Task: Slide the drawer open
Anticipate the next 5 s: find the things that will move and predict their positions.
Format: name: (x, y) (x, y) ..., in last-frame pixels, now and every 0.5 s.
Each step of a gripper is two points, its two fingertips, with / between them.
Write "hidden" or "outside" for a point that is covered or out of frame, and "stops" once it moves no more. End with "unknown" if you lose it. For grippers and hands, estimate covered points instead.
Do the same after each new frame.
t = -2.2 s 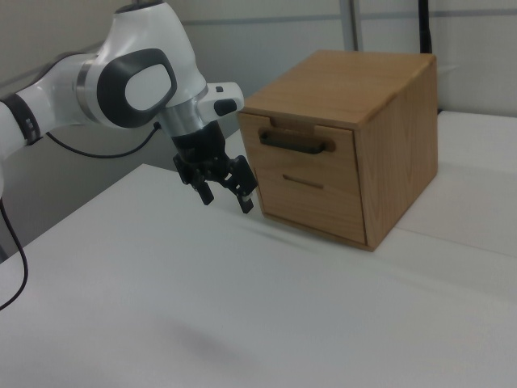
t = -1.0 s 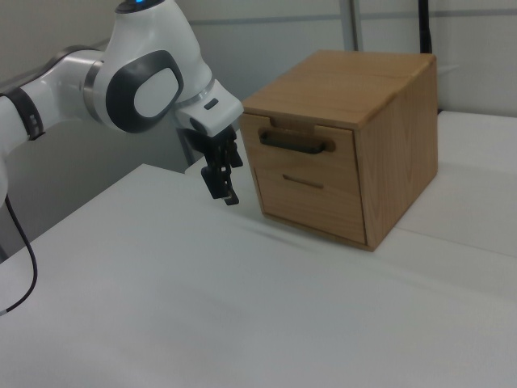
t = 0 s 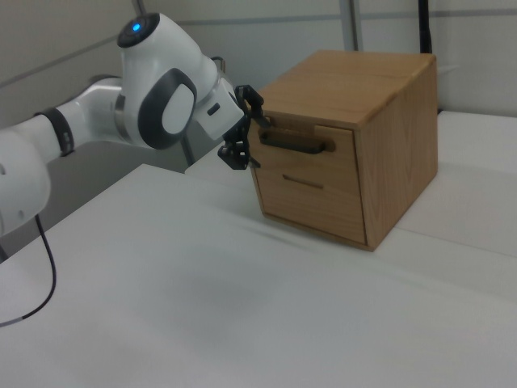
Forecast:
wooden drawer with black handle: (302, 153) (302, 153) (302, 153) (301, 154) (300, 156) (297, 160) (289, 170) (281, 180) (275, 186) (269, 191) (264, 196)
gripper: (258, 165)/(267, 128) (275, 163)/(280, 126) (287, 169)/(290, 134) (286, 170)/(288, 144) (286, 164)/(286, 157) (282, 161)/(282, 158) (265, 178)/(265, 174) (247, 196)/(248, 193) (234, 209)/(235, 205) (226, 216)/(227, 212) (217, 220)/(218, 216)

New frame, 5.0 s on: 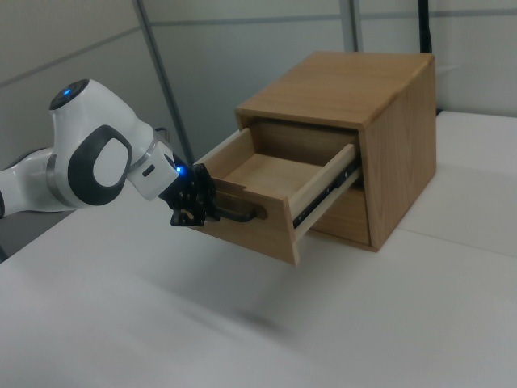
gripper: (217, 220)/(218, 216) (214, 224)/(216, 218) (197, 226)/(206, 197) (193, 227)/(198, 190) (189, 238)/(170, 216) (184, 235)/(153, 224) (188, 233)/(156, 223) (188, 227)/(156, 217) (184, 224)/(151, 214) (184, 225)/(151, 215) (181, 227)/(148, 217)

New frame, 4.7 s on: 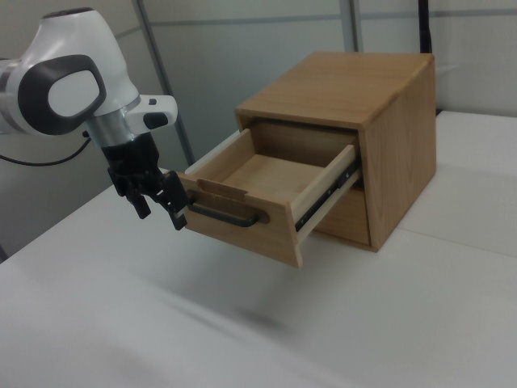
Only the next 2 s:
gripper: (182, 226)/(149, 216) (181, 225)/(148, 215) (182, 221)/(149, 212) (181, 216)/(148, 207) (180, 212)/(146, 203)

